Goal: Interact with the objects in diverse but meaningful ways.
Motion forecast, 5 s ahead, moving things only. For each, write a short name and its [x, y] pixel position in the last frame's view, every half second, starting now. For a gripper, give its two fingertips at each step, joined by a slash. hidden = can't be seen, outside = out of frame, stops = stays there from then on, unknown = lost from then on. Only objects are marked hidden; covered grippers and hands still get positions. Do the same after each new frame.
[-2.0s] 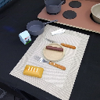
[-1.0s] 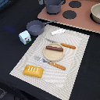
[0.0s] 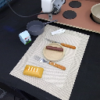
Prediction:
white and blue toy fish: [58, 32] [58, 32] [58, 32] [58, 32] [58, 32] [58, 32] [58, 32] [59, 32] [60, 31] [61, 30] [59, 29]
gripper: [52, 16]/[57, 9] [53, 23]/[58, 16] [54, 29]/[57, 21] [56, 30]/[56, 22] [57, 32]/[58, 24] [58, 34]/[58, 26] [58, 35]/[58, 27] [58, 34]/[58, 28] [58, 32]/[58, 30] [63, 29]/[63, 27] [59, 27]/[60, 24]

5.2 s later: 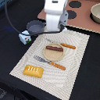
white and blue toy fish: [58, 29] [45, 37] [30, 47] [25, 54] [19, 60] [16, 63] stops
gripper: [55, 28]/[56, 25] [42, 37]/[44, 33] [27, 48]/[30, 45] [15, 57]/[18, 53] [14, 61]/[19, 56] [15, 65]/[25, 53] [19, 52]/[29, 39] [20, 44]/[29, 32] [17, 40]/[27, 30] [17, 37]/[26, 27] [24, 34]/[32, 24]

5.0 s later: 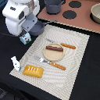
light blue toy milk carton: [25, 37] [25, 37] [25, 37] [25, 37] [25, 37] [25, 37] [27, 35] [32, 29] [42, 23] [50, 24] [57, 26]
gripper: [24, 34]/[32, 24] [22, 34]/[33, 26] [21, 34]/[33, 27] [20, 35]/[32, 28] [19, 36]/[30, 30] [19, 38]/[30, 32] [21, 38]/[28, 34] [28, 29]/[35, 25] [37, 22]/[44, 18] [47, 21]/[54, 17] [56, 24]/[62, 19]

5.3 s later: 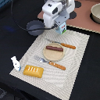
light blue toy milk carton: [61, 28] [61, 30] [63, 32] [64, 32] stops
gripper: [58, 27]/[64, 22] [58, 29]/[63, 25] [61, 27]/[69, 20] [65, 21]/[74, 14] [61, 27]/[68, 18] [56, 38]/[61, 28] [55, 42]/[59, 32] [53, 46]/[58, 36] [53, 50]/[57, 40] [54, 50]/[59, 40] [55, 50]/[59, 40]

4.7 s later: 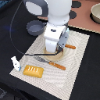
brown toy sausage: [55, 49] [55, 49] [55, 49] [55, 49] [56, 49] [57, 49] [59, 47] [62, 41] [60, 38] [49, 39] [42, 42]
gripper: [55, 49]/[60, 39] [54, 51]/[58, 40] [51, 53]/[56, 43] [51, 53]/[56, 43] [52, 52]/[56, 44] [53, 49]/[54, 47] [59, 47]/[60, 45] [63, 38]/[64, 36] [58, 37]/[58, 35] [48, 38]/[49, 36] [41, 41]/[42, 39]

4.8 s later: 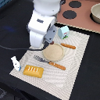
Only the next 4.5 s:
brown toy sausage: [44, 40] [38, 44] [33, 46] [29, 48] [29, 48] [29, 48] hidden hidden [29, 48] hidden
gripper: [43, 39]/[44, 37] [37, 43]/[38, 41] [31, 45]/[32, 43] [27, 46]/[29, 43] [27, 49]/[33, 40] [28, 48]/[36, 38] [30, 58]/[39, 46] [28, 64]/[36, 51] [27, 72]/[33, 58] [33, 75]/[38, 61]

